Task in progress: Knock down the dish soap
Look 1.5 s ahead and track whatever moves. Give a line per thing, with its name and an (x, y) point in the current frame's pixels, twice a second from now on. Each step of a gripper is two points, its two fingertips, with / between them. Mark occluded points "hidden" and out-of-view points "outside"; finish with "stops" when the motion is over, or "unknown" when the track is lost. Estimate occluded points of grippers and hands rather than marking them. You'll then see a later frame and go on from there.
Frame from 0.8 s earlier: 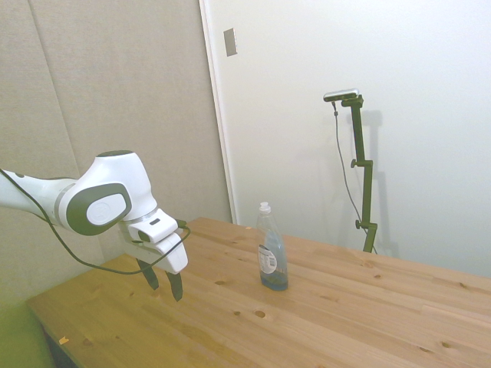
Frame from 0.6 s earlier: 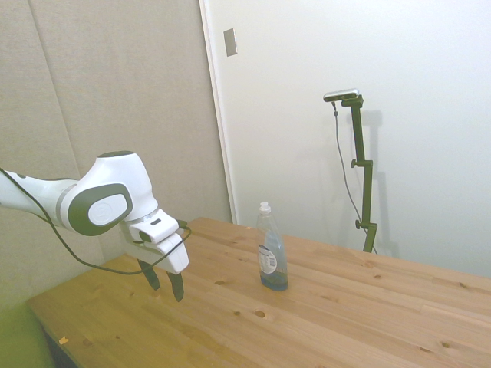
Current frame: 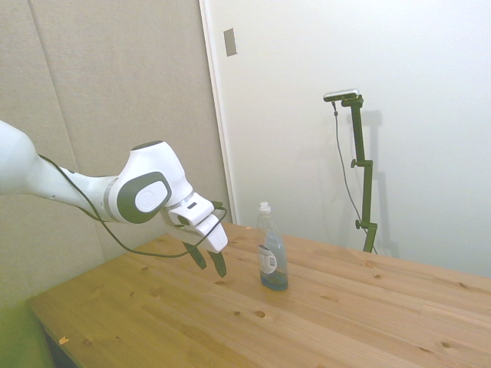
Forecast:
gripper: (221, 272)/(202, 263) (236, 266)/(226, 260) (248, 255)/(246, 254) (274, 238)/(274, 238)

